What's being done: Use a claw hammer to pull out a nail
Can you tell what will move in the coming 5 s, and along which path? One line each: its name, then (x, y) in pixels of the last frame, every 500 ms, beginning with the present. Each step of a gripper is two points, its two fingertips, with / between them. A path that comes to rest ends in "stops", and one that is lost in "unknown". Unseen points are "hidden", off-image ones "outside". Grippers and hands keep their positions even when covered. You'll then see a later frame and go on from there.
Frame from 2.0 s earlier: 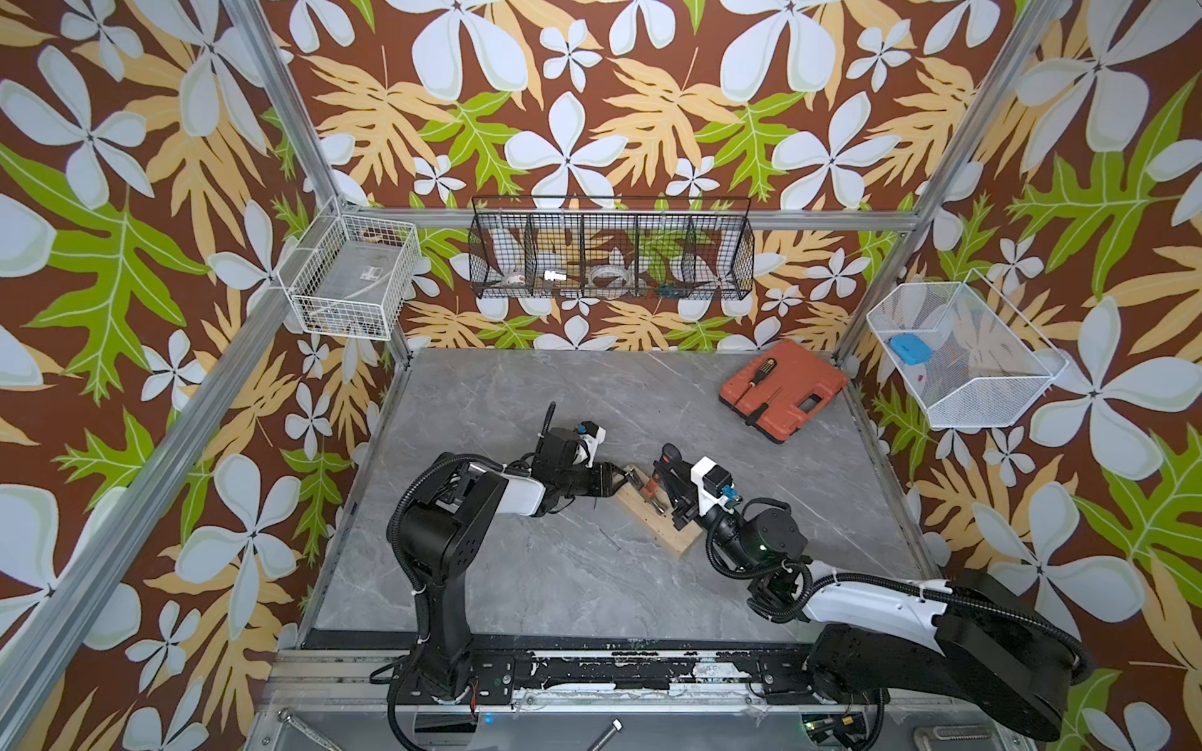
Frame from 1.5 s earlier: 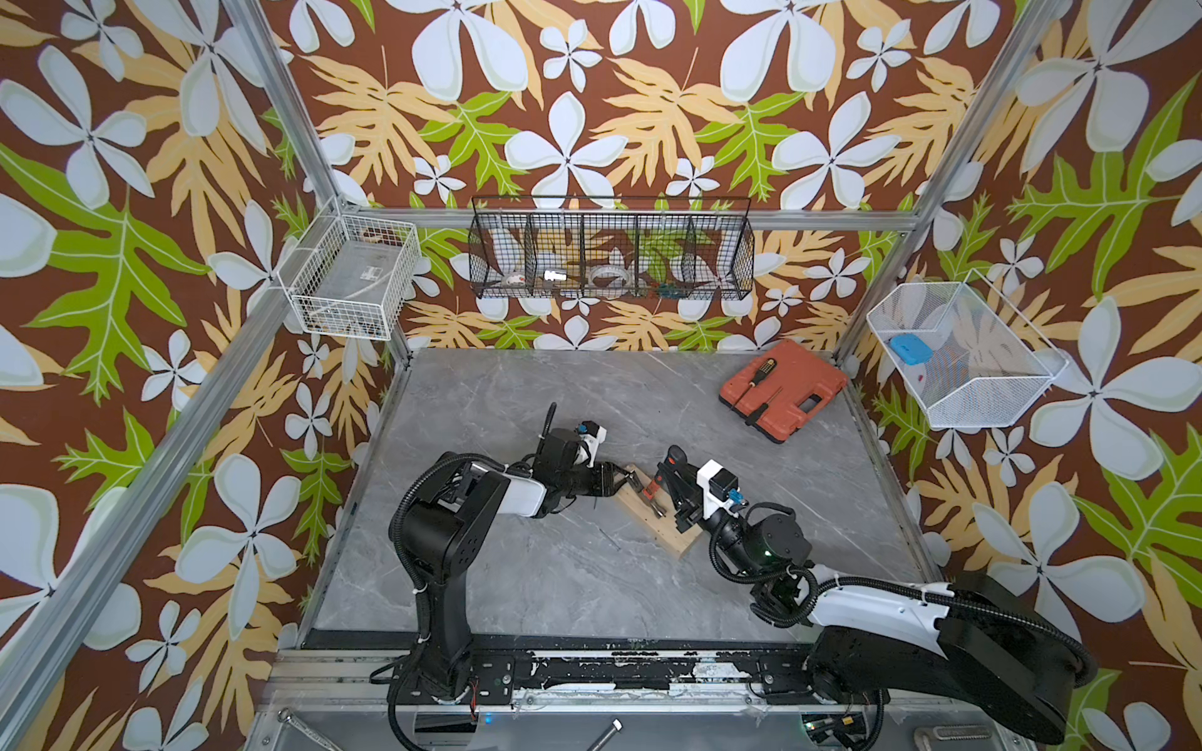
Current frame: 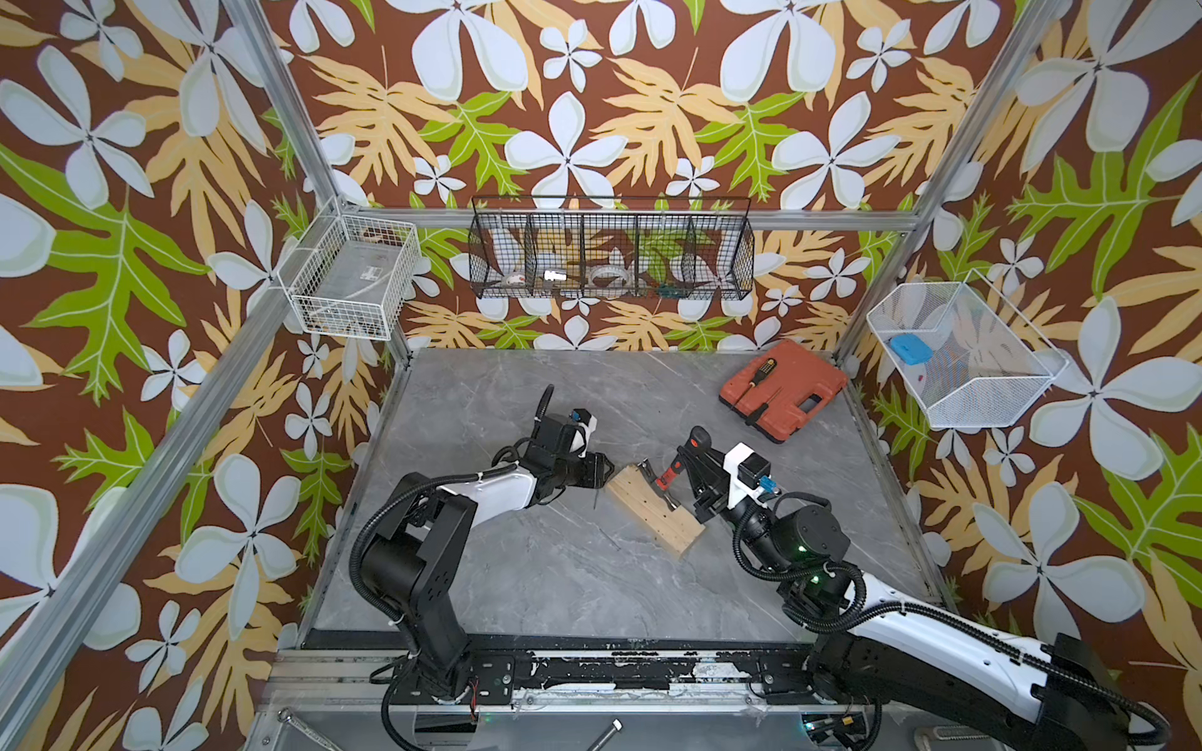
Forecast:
claw hammer with orange and black handle: (674, 467) (670, 464) (667, 460) (663, 456) (665, 458) (662, 460) (659, 461) (664, 462) (680, 464) (695, 458) (710, 452)
thin metal nail: (595, 498) (588, 491) (582, 485) (575, 479) (575, 479) (575, 479) (575, 479) (575, 479) hidden hidden hidden
robot's left gripper: (595, 466)/(615, 468) (587, 461)/(603, 468) (607, 472)/(617, 483) (617, 473)/(625, 482) (615, 473)/(624, 484) (617, 476)/(620, 480) (615, 478)/(616, 480) (603, 461)/(605, 463) (587, 471)/(589, 471) (582, 482)/(585, 482) (576, 482)/(587, 484)
robot's right gripper: (679, 447)/(688, 440) (676, 432)/(685, 426) (669, 429)/(678, 424) (662, 432)/(670, 426) (664, 434)/(671, 427) (659, 436)/(667, 428) (654, 437)/(662, 430) (658, 438)/(666, 431) (676, 434)/(685, 428) (683, 433)/(692, 428) (716, 429)/(725, 428)

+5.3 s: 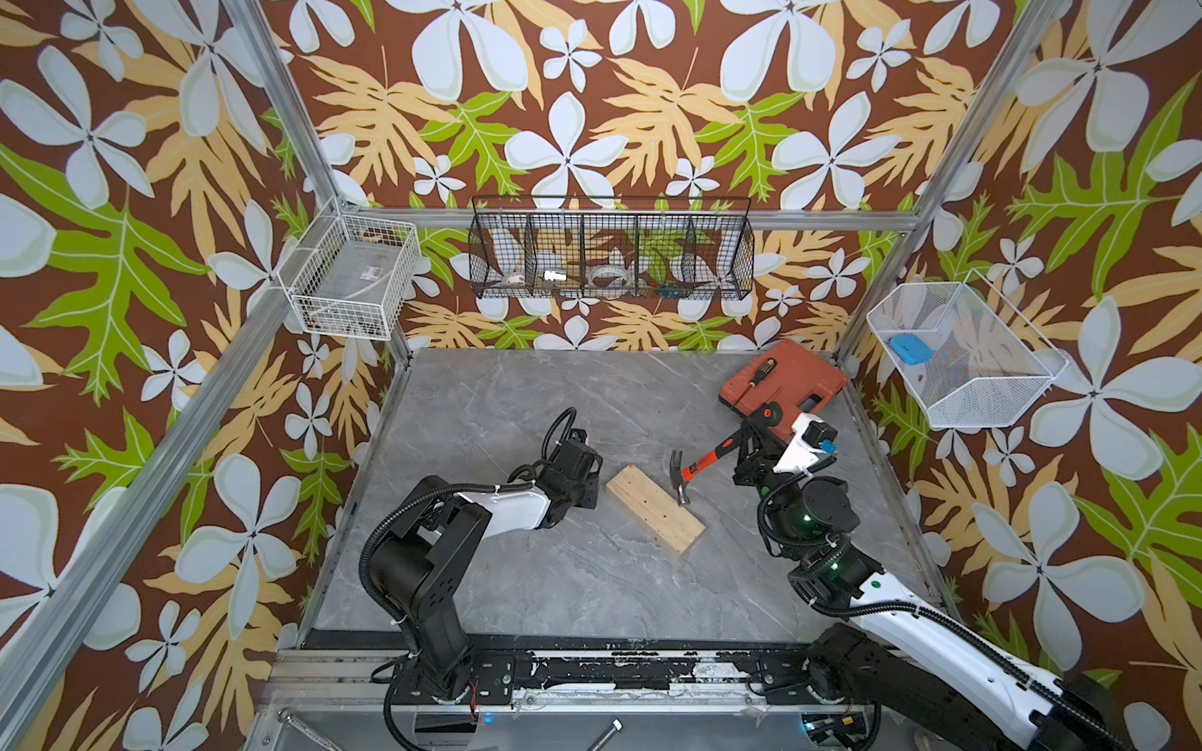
claw hammer with orange and black handle: (719, 449) (726, 447) (731, 443) (727, 457) (724, 466) (721, 472) stops
robot's left gripper: (577, 481)/(590, 483) (578, 477)/(595, 480) (579, 482)/(597, 484) (579, 481)/(598, 483) (580, 482)/(598, 484) (579, 485)/(597, 487) (579, 485)/(597, 486) (580, 483)/(598, 485) (579, 481)/(597, 482) (554, 464)/(574, 465) (459, 463)/(491, 452)
robot's right gripper: (744, 421)/(752, 422) (773, 421)/(778, 425) (774, 431)/(777, 436) (770, 450)/(772, 456) (769, 465)/(769, 471) (770, 479)/(770, 490) (777, 472)/(773, 496) (779, 471)/(770, 504) (779, 479)/(780, 518) (788, 450)/(817, 485) (777, 457)/(828, 467)

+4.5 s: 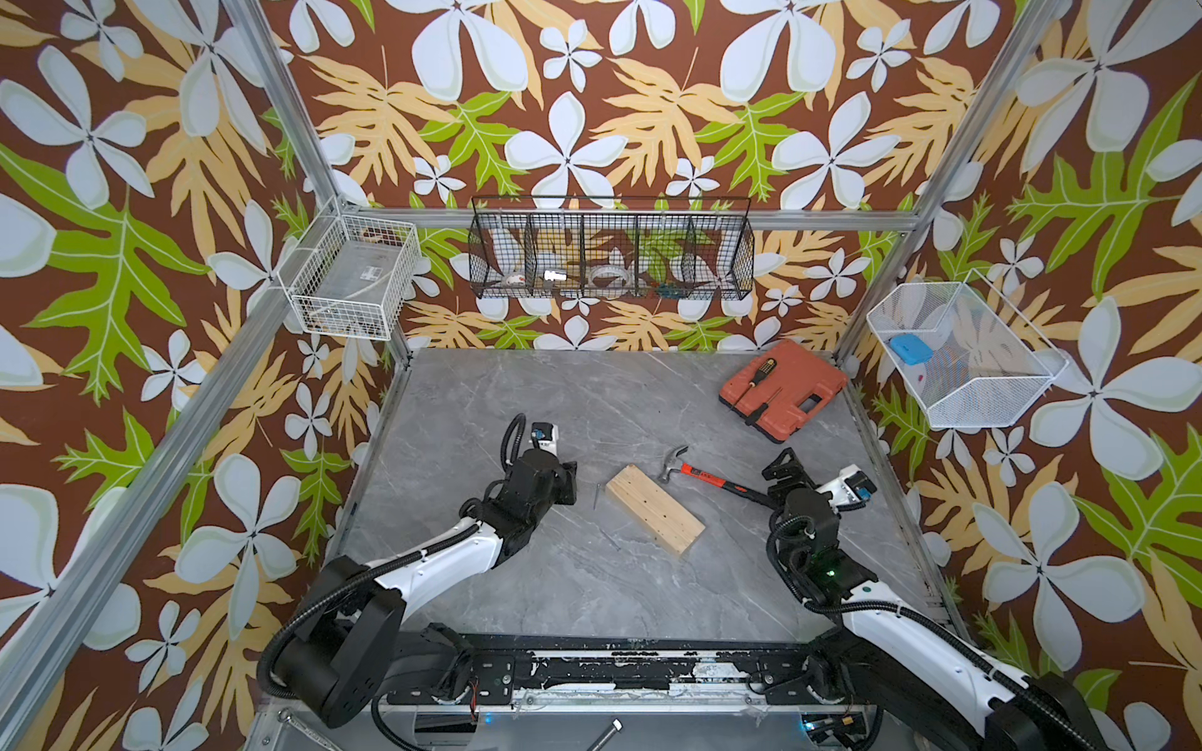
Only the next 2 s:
robot's left gripper: (554, 464)/(574, 465) (459, 463)/(491, 452) (445, 474)/(481, 465) (446, 461)/(494, 453) (444, 460)/(493, 451)
robot's right gripper: (788, 450)/(817, 485) (777, 457)/(828, 467) (770, 467)/(819, 471) (762, 460)/(810, 460) (762, 460)/(810, 460)

